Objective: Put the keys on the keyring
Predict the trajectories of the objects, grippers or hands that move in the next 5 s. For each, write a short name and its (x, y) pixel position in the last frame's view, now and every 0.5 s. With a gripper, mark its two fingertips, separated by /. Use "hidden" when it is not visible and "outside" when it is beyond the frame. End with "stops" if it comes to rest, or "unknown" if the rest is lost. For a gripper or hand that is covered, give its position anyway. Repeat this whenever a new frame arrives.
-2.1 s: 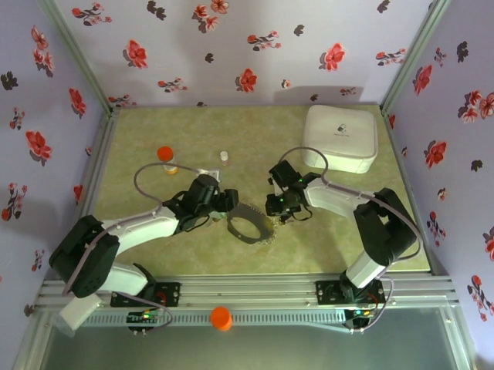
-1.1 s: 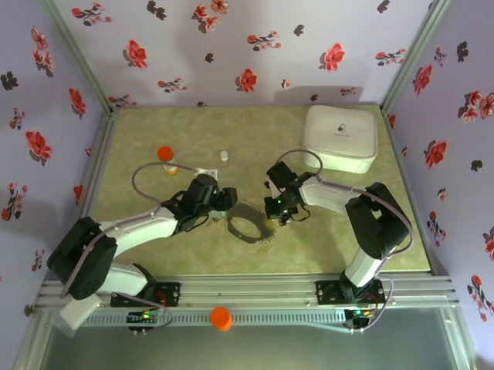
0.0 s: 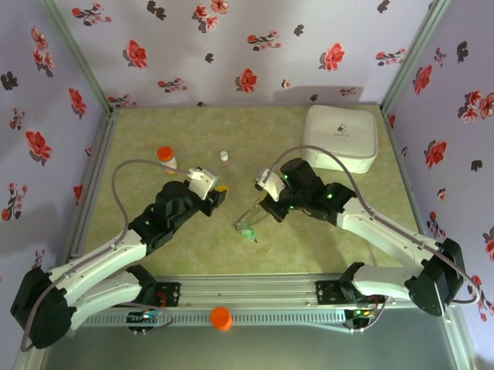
metal keyring plate with small rings: (252, 215) (250, 225) (253, 228) (255, 228) (255, 228) (254, 227) (255, 227) (253, 228) stops
key with green tag: (250, 235) (250, 244) (256, 247) (263, 247) (264, 247) (263, 248) stops
key with pale green tag: (247, 232) (252, 242) (257, 244) (262, 244) stops
robot's left gripper: (216, 178)/(226, 185) (243, 200)/(247, 215) (253, 217)/(251, 231) (251, 217)/(250, 229) (252, 218)/(251, 229) (254, 222)/(253, 233) (247, 216)/(248, 228) (250, 215)/(251, 223) (251, 221)/(251, 221) stops
robot's right gripper: (260, 202)/(260, 202) (258, 213)/(258, 213) (257, 215)/(257, 215) (257, 216)/(257, 216) (257, 215)/(257, 215) (257, 211)/(257, 210) (257, 212)/(257, 212) (253, 218)/(253, 218) (251, 220)/(252, 219) (258, 222)/(260, 215) (254, 220)/(255, 217)

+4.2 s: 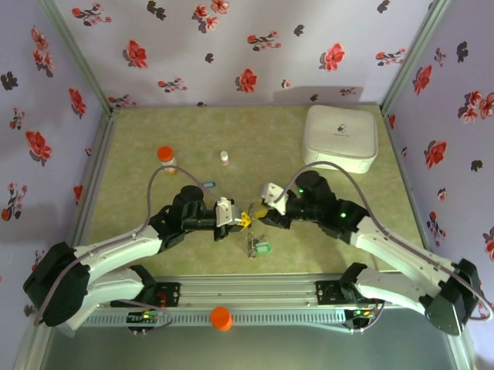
key with green tag: (262, 249) (261, 249) (260, 250) (255, 251) (249, 255) (249, 258) stops
robot's right gripper: (255, 214)/(258, 205) (257, 221)/(258, 215) (253, 219)/(253, 218) (255, 217)/(255, 217) (254, 218)/(254, 218) (253, 219)/(253, 219) (258, 225)/(260, 217) (254, 221)/(255, 217) (254, 222)/(255, 217) (256, 221)/(256, 216) (253, 218)/(253, 217)

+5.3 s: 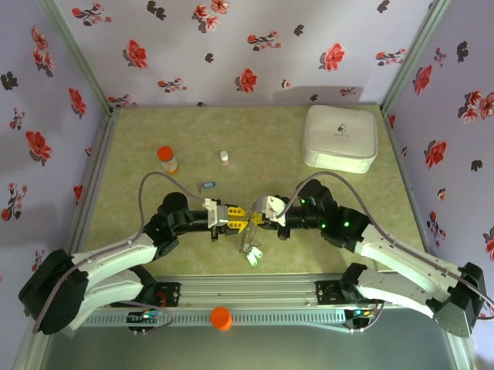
metal keyring plate with small rings: (249, 227) (247, 227) (246, 227) (248, 226) (250, 225) (249, 224) (249, 225) (249, 225) (249, 227) (244, 226) (221, 213)
key with green tag: (252, 259) (249, 260) (250, 263) (251, 261) (252, 259) (252, 258) (253, 260) (253, 261) (252, 261) (248, 259) (230, 242)
key with pale green tag: (255, 251) (252, 251) (256, 251) (258, 249) (260, 247) (259, 246) (261, 247) (261, 248) (260, 248) (254, 247) (232, 235)
robot's left gripper: (248, 216)/(248, 223) (247, 218)/(247, 223) (247, 221)/(247, 221) (249, 224)/(249, 224) (250, 219)/(250, 219) (250, 217)/(250, 218) (250, 218)/(250, 218) (250, 218)/(250, 219) (249, 218)/(250, 221) (249, 220)/(249, 221) (234, 204)/(234, 205)
robot's right gripper: (253, 219)/(253, 218) (249, 219)/(249, 218) (249, 221)/(249, 220) (260, 223)/(262, 214) (260, 223)/(261, 215) (256, 221)/(257, 213) (253, 220)/(254, 216) (253, 219)/(253, 218) (252, 220)/(252, 220) (252, 222)/(252, 220) (265, 201)/(271, 192)

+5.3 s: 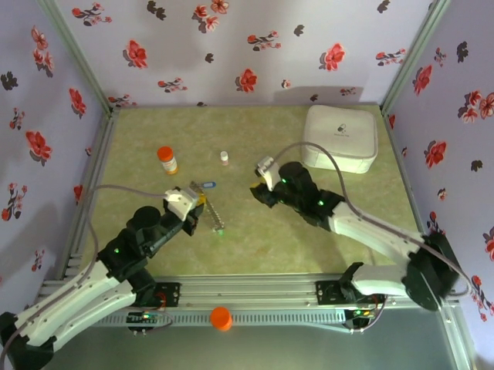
metal keyring plate with small rings: (207, 206) (182, 209) (157, 211) (154, 211) (157, 210) (167, 206) (178, 202) stops
key with green tag: (219, 232) (195, 230) (171, 227) (168, 228) (171, 227) (179, 224) (188, 220) stops
key with pale green tag: (218, 228) (193, 227) (168, 225) (166, 225) (168, 225) (178, 221) (189, 217) stops
key with blue tag: (207, 186) (207, 186) (207, 186) hidden hidden hidden (216, 195) stops
robot's left gripper: (205, 196)/(205, 196) (162, 191)/(162, 191) (143, 195)/(144, 195) (140, 197)/(140, 197) (143, 195)/(144, 195) (153, 190)/(154, 190) (167, 186)/(167, 186) (164, 186)/(164, 186) stops
robot's right gripper: (253, 185)/(260, 179) (218, 181)/(226, 174) (205, 182)/(216, 174) (198, 184)/(209, 176) (198, 188)/(207, 180) (220, 199)/(223, 196) (239, 212)/(244, 207) (221, 194)/(226, 186) (217, 192)/(218, 183) (214, 191)/(214, 185) (213, 191)/(213, 188)

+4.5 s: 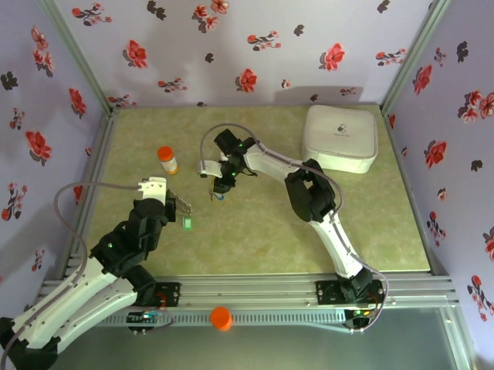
metal keyring plate with small rings: (174, 202) (174, 202) (174, 202) (196, 202) (209, 202) (215, 202) (219, 202) stops
key with green tag: (187, 223) (187, 223) (187, 223) (202, 224) (210, 226) (214, 227) stops
key with pale green tag: (187, 219) (187, 219) (187, 219) (202, 220) (210, 221) (214, 222) stops
key with blue tag: (216, 195) (215, 194) (215, 194) (235, 208) (248, 219) (258, 228) (263, 233) stops
robot's left gripper: (163, 187)/(163, 187) (163, 188)/(163, 188) (163, 188)/(163, 188) (183, 186)/(184, 186) (211, 189)/(211, 189) (215, 189)/(216, 189) stops
robot's right gripper: (214, 191)/(214, 185) (213, 191)/(213, 188) (213, 191)/(213, 191) (232, 203)/(232, 203) (259, 221)/(260, 221) (264, 234)/(264, 234) (261, 230)/(261, 230) (258, 230)/(262, 228) (258, 229)/(263, 226) (258, 231)/(261, 229) (259, 229)/(259, 229)

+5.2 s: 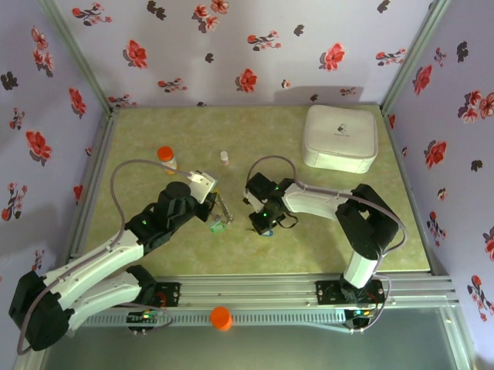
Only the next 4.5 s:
metal keyring plate with small rings: (219, 202) (226, 205) (233, 207) (239, 209) (241, 208) stops
key with green tag: (218, 227) (224, 230) (230, 233) (234, 235) (236, 236) stops
key with pale green tag: (218, 223) (224, 226) (230, 229) (234, 232) (235, 232) stops
key with blue tag: (263, 233) (261, 223) (260, 213) (256, 207) (252, 207) (249, 206) (246, 204) stops
robot's left gripper: (215, 189)/(215, 189) (217, 190)/(218, 190) (233, 196)/(233, 196) (238, 198)/(238, 198) (240, 200)/(240, 200) stops
robot's right gripper: (259, 229)/(259, 229) (259, 216)/(259, 216) (257, 203)/(257, 203) (252, 203)/(252, 203) (250, 202)/(250, 201) (252, 201)/(252, 200) (248, 199)/(248, 199) (248, 199)/(248, 199) (248, 197)/(248, 197) (250, 194)/(250, 193)

